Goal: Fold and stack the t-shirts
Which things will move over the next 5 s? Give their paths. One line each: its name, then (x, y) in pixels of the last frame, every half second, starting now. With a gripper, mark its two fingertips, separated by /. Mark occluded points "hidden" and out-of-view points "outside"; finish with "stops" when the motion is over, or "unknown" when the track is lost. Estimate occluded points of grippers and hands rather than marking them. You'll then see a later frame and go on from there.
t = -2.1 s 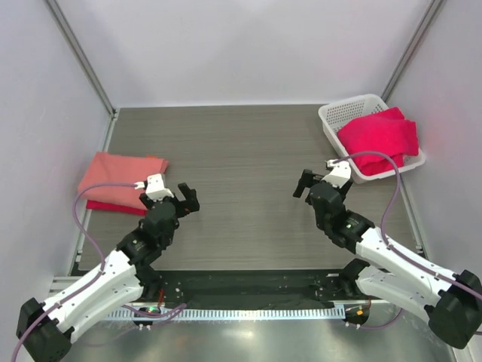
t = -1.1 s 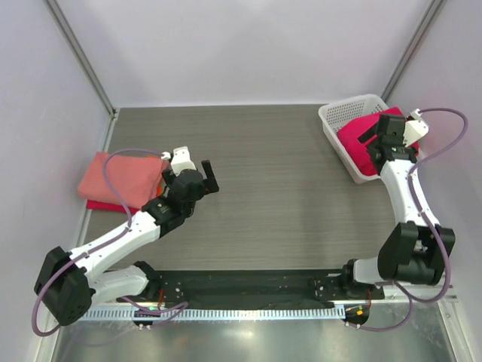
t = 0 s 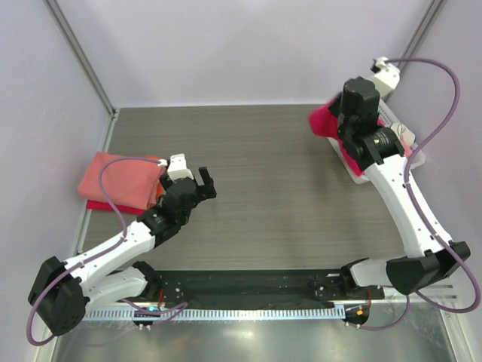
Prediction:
red t-shirt: (349, 136) (272, 148) (264, 181) (264, 181) (262, 181) (229, 187) (243, 195) (243, 195) (245, 195) (245, 195) (255, 198)
robot's left gripper: (186, 183)/(211, 179) (178, 180)/(204, 174) (192, 184)/(217, 181) (206, 187)/(231, 186) (207, 187)/(232, 187) (186, 183)/(212, 177) (174, 187)/(199, 178) (183, 187)/(208, 180) (180, 187)/(205, 179) (183, 188)/(208, 181) (185, 190)/(211, 184)
robot's right gripper: (342, 96)/(343, 96) (300, 111)/(328, 122) (294, 190)/(311, 194) (293, 204)/(308, 208) (296, 209)/(296, 209) (238, 144)/(238, 144) (295, 162)/(310, 164) (273, 199)/(293, 198) (253, 208)/(267, 205) (298, 205)/(298, 205) (304, 205)/(323, 211)

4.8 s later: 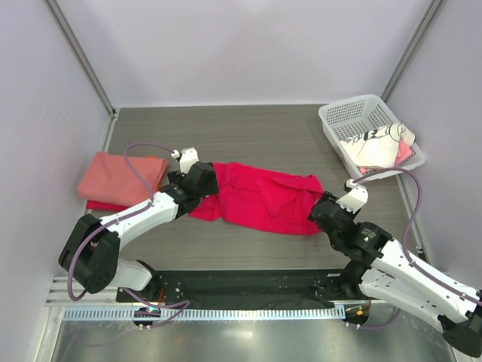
red t-shirt: (255, 198) (256, 199) (256, 199) (256, 199) (256, 199) (256, 199) (255, 200) (244, 184) (264, 167) (287, 194) (272, 211)
robot's left gripper: (185, 189)/(211, 183) (184, 189)/(209, 182) (180, 187)/(205, 179) (178, 187)/(203, 179) (182, 190)/(208, 183) (191, 183)/(215, 176) (204, 181)/(205, 181) (181, 141)/(181, 141) (155, 140)/(156, 140) (190, 154)/(190, 154) (209, 163)/(230, 161)
robot's right gripper: (313, 209)/(330, 217) (266, 189)/(281, 188) (257, 185)/(268, 184) (265, 181)/(266, 181) (298, 171)/(298, 171) (309, 175)/(310, 176) (310, 173)/(310, 174) (329, 135)/(329, 135) (379, 111)/(380, 111) (386, 114)/(386, 114) (340, 136)/(341, 136)

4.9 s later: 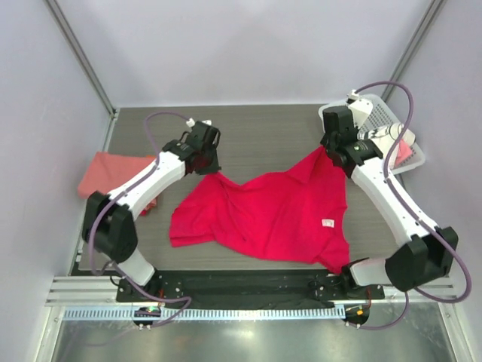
red t-shirt: (271, 213) (273, 208) (273, 208) (273, 208) (273, 208) (272, 208) (272, 207) (268, 189) (265, 168) (279, 189) (261, 179)
robot's left gripper: (215, 170)/(215, 170) (211, 167)/(229, 166) (217, 183)/(229, 183) (217, 184)/(229, 185) (222, 186)/(225, 186) (221, 187)/(227, 187) (220, 186)/(221, 186) (194, 154)/(194, 154) (144, 144)/(145, 144) (100, 133)/(100, 133) (156, 123)/(157, 123)
robot's right gripper: (335, 136)/(336, 136) (341, 130)/(342, 131) (338, 136)/(339, 137) (338, 136)/(338, 136) (338, 136)/(339, 136) (338, 137)/(339, 137) (338, 137)/(338, 137) (337, 109)/(338, 110) (395, 93)/(395, 94) (480, 105)/(480, 105) (341, 79)/(341, 79)

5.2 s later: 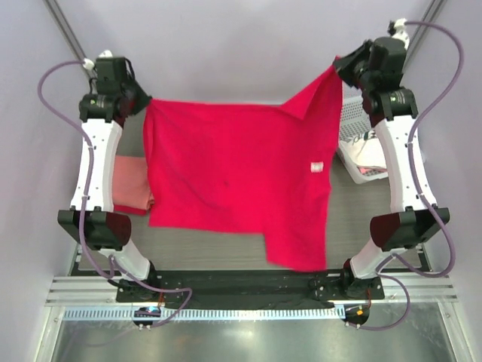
red t-shirt: (249, 167) (264, 71) (252, 148) (254, 175) (256, 172) (256, 167) stops
robot's left gripper: (148, 101)/(149, 101) (145, 86)/(145, 86) (169, 182)/(169, 182) (167, 205)/(168, 205) (166, 192)/(166, 192) (168, 174)/(168, 173) (164, 173)/(165, 173) (158, 175)/(172, 160) (158, 190)/(172, 173) (161, 202)/(173, 185) (173, 205)/(185, 190)
robot's right gripper: (338, 62)/(338, 62) (372, 31)/(372, 31) (337, 162)/(337, 162) (337, 198)/(337, 198) (337, 177)/(337, 177) (335, 151)/(336, 151) (328, 144)/(328, 144) (319, 133)/(334, 145) (327, 191)/(337, 202) (329, 192)/(337, 203) (338, 192)/(338, 192)

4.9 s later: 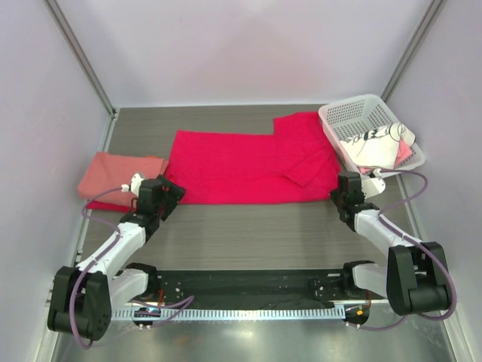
red t-shirt: (257, 164) (257, 164) (258, 165) (258, 165) (256, 147) (250, 153) (249, 140) (249, 145) (257, 171) (256, 178) (255, 180)
robot's left gripper: (171, 205)/(183, 189) (176, 204)/(183, 191) (171, 200)/(171, 200) (169, 196)/(169, 196) (154, 145)/(154, 145) (123, 121)/(123, 120) (144, 104)/(144, 104) (147, 118)/(147, 117) (170, 196)/(170, 196) (159, 213)/(165, 202) (160, 194)/(175, 177)
robot's right gripper: (337, 192)/(337, 192) (337, 198)/(337, 198) (338, 196)/(338, 196) (339, 194)/(340, 194) (344, 138)/(344, 138) (371, 103)/(372, 103) (342, 89)/(342, 90) (346, 101)/(346, 101) (335, 204)/(335, 204) (344, 202)/(350, 213) (325, 177)/(337, 186)

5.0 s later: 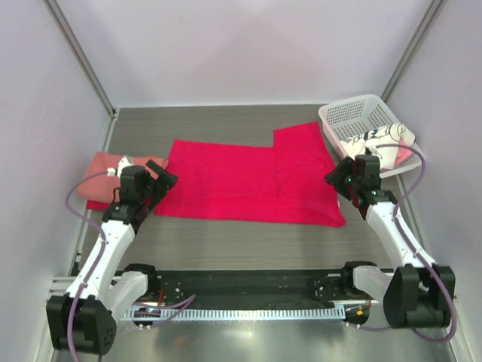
white plastic laundry basket: (371, 138) (372, 138) (379, 136) stops
robot's left gripper: (160, 193)/(175, 177) (170, 155)/(187, 139) (179, 141)/(195, 125) (169, 144)/(186, 130) (167, 147)/(182, 133) (170, 144)/(178, 137) (176, 142)/(180, 139) (178, 141)/(178, 141) (177, 136)/(177, 136) (171, 138)/(171, 138) (168, 147)/(169, 147)
robot's right gripper: (325, 177)/(336, 186) (305, 131)/(320, 136) (312, 120)/(324, 126) (310, 121)/(321, 125) (316, 124)/(316, 124) (315, 126)/(315, 126) (315, 127)/(315, 127) (315, 128)/(315, 128) (321, 120)/(321, 120) (325, 125)/(325, 125) (330, 144)/(330, 144)

